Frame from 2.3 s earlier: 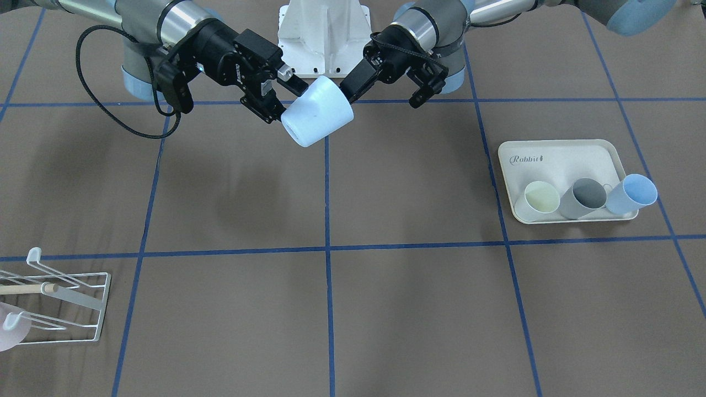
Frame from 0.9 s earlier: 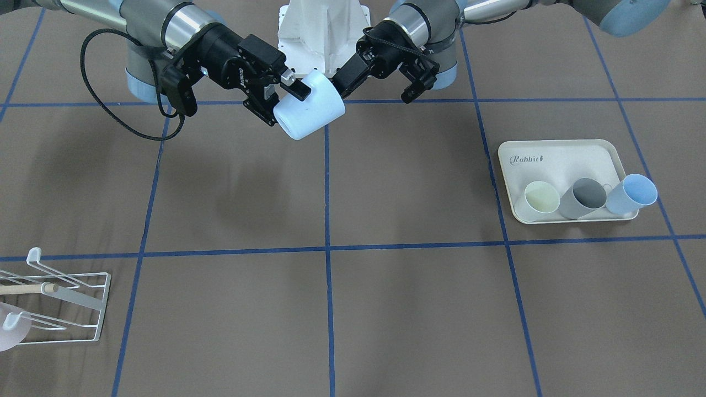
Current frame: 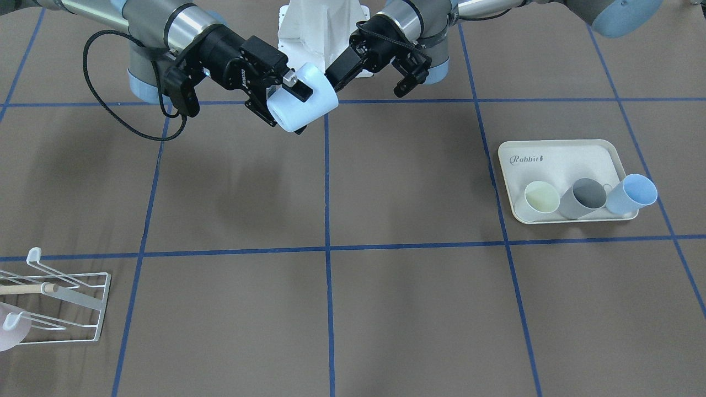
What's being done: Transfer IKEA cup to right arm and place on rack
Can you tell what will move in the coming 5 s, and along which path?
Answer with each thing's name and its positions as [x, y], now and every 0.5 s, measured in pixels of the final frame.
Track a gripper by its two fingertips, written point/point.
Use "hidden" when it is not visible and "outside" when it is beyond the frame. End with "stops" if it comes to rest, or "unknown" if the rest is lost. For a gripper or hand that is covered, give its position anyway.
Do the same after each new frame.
light blue cup: [302, 98] [302, 97] [302, 96] [273, 119] [237, 150] [181, 204] [125, 258] [74, 307] [29, 347] [5, 343] [0, 339]
robot's left gripper: [307, 101]/[307, 101] [305, 97]/[306, 97] [310, 103]/[315, 83] [314, 105]/[320, 81] [319, 109]/[318, 81] [329, 110]/[311, 74] [385, 114]/[353, 80] [473, 145]/[433, 128] [576, 157]/[532, 153] [642, 150]/[597, 148] [660, 146]/[614, 144]
robot's right gripper: [311, 99]/[305, 130] [314, 108]/[309, 132] [315, 108]/[310, 131] [287, 122]/[285, 146] [254, 161]/[243, 186] [213, 211]/[191, 231] [148, 267]/[117, 279] [64, 340]/[25, 340] [12, 376]/outside outside outside

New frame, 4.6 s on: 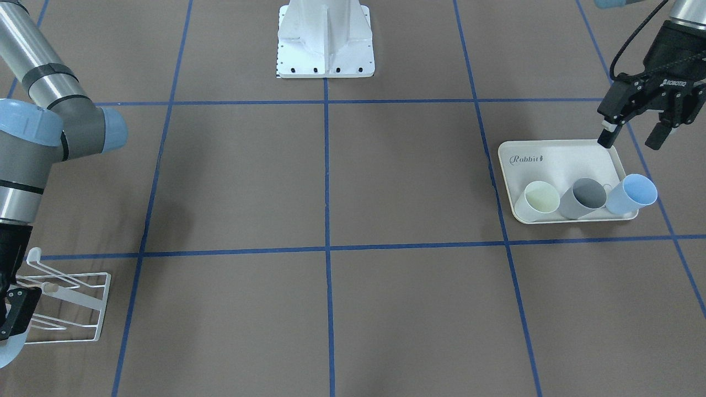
light blue cup: [0, 342] [0, 339] [0, 335] [3, 332] [7, 329] [11, 328] [13, 328] [24, 326] [35, 324] stops
robot's left gripper: [649, 148]/[604, 146] [661, 146]/[616, 144] [663, 147]/[618, 145] [665, 147]/[620, 146] [665, 147]/[620, 146] [665, 148]/[620, 147] [665, 148]/[620, 147] [665, 148]/[620, 147] [665, 147]/[620, 146] [665, 147]/[620, 146] [675, 146]/[630, 145]
robot's right gripper: outside outside outside [0, 360]/outside [6, 355]/outside [6, 354]/outside [11, 354]/outside [17, 352]/outside [24, 350]/outside [33, 348]/outside [33, 345]/outside

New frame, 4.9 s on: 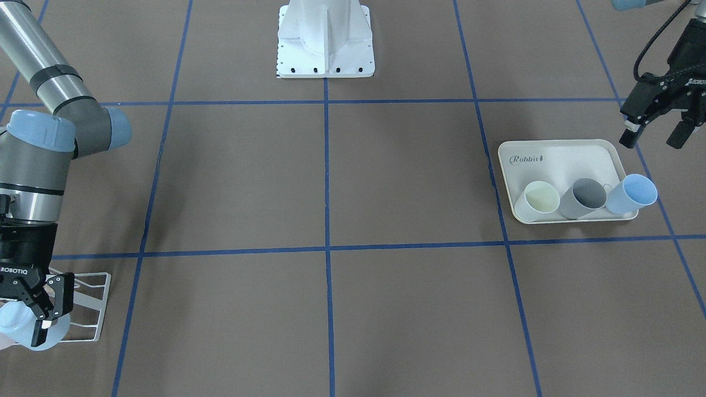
robot's left gripper: [672, 147]/[627, 146] [682, 149]/[637, 148] [690, 155]/[645, 155] [699, 160]/[656, 162] [702, 168]/[661, 170] [702, 186]/[663, 188] [701, 192]/[662, 194] [699, 194]/[661, 197] [690, 192]/[653, 195] [673, 190]/[638, 191] [660, 192]/[634, 193]
robot's right gripper: [35, 346]/outside [20, 321]/outside [12, 256]/outside [64, 205]/[27, 222] [97, 180]/[68, 203] [103, 176]/[74, 199] [105, 174]/[77, 198] [110, 171]/[81, 195] [112, 171]/[83, 195] stops

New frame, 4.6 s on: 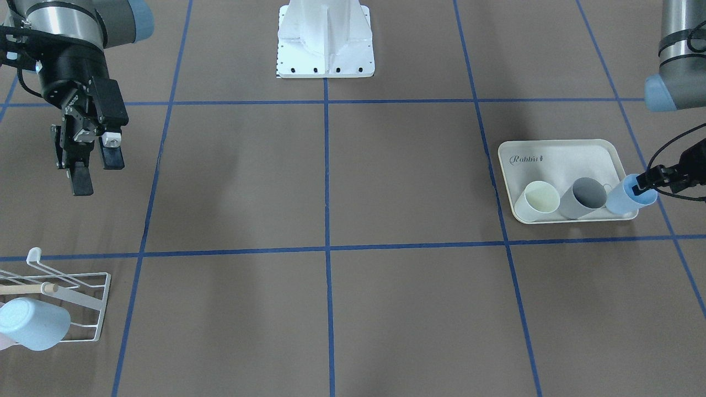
blue cup: [631, 195] [643, 195] [655, 195] [666, 197] [669, 214] [671, 230] [625, 224] [534, 197] [444, 169] [410, 154] [406, 145]
robot's left gripper: [671, 190]/[636, 191] [656, 193]/[636, 194] [640, 191]/[639, 191] [687, 193]/[686, 193] outside outside [634, 229]/[634, 229] [538, 200]/[537, 200] [433, 163]/[433, 163] [417, 150]/[417, 150] [416, 145]/[416, 145]
robot's right gripper: [115, 171]/[86, 196] [118, 171]/[89, 195] [121, 170]/[92, 195] [124, 169]/[95, 193] [131, 157]/[104, 184] [121, 124]/[102, 157] [115, 99]/[106, 136] [116, 83]/[118, 122] [159, 70]/[164, 106] [256, 56]/[256, 91] [328, 37]/[320, 74]

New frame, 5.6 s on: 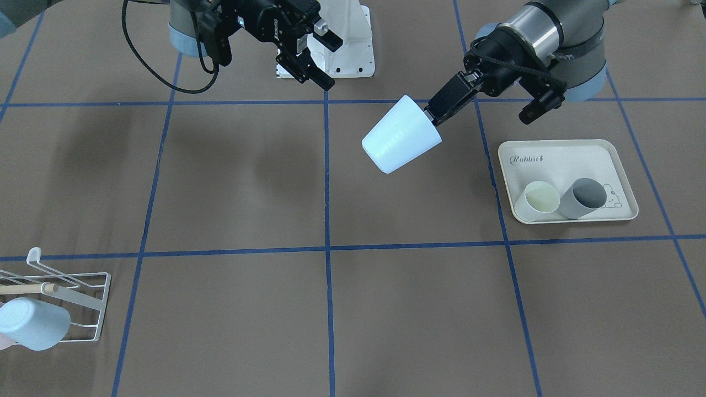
blue cup: [402, 135] [386, 115] [369, 111] [352, 108] [352, 107] [347, 103] [342, 99] [339, 96] [336, 93] [333, 90] [332, 89]
robot's left gripper: [407, 136]/[407, 135] [387, 118]/[388, 118] [373, 116]/[373, 115] [352, 113]/[353, 112] [353, 111]/[353, 110] [348, 108]/[348, 107] [344, 103]/[344, 103] [341, 101]/[341, 100] [338, 98]/[339, 97] [335, 94]/[335, 94] [333, 93]/[334, 92]
robot's right gripper: [340, 50]/[333, 86] [335, 69]/[329, 104] [332, 72]/[326, 107] [333, 77]/[327, 111] [333, 78]/[327, 111] [333, 81]/[327, 114] [333, 84]/[327, 116] stops

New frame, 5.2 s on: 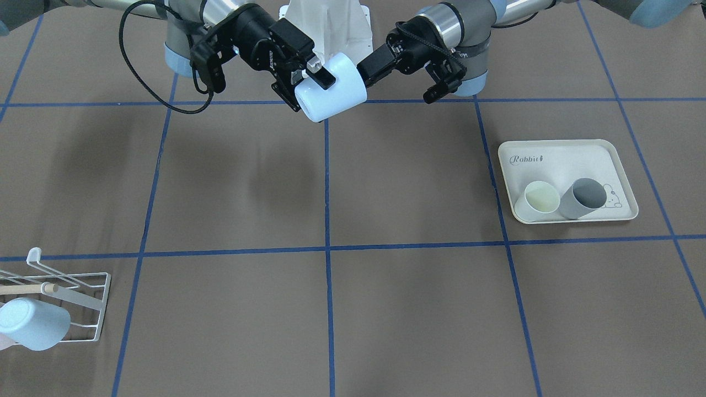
blue cup: [331, 88] [329, 87] [324, 88] [311, 97] [269, 132] [202, 188] [118, 222] [19, 235] hidden hidden hidden
robot's left gripper: [333, 93]/[334, 92] [330, 90]/[330, 90] [330, 94]/[335, 81] [341, 98]/[348, 75] [351, 99]/[355, 71] [373, 120]/[369, 87] [387, 126]/[370, 96] [404, 133]/[381, 108] [412, 136]/[389, 114] [445, 148]/[417, 132] [536, 156]/[499, 152]
robot's right gripper: [333, 88]/[326, 119] [333, 90]/[327, 120] [336, 100]/[330, 122] [326, 102]/[321, 126] [284, 137]/[276, 163] [219, 205]/[198, 222] [119, 259]/[85, 263] outside outside outside outside

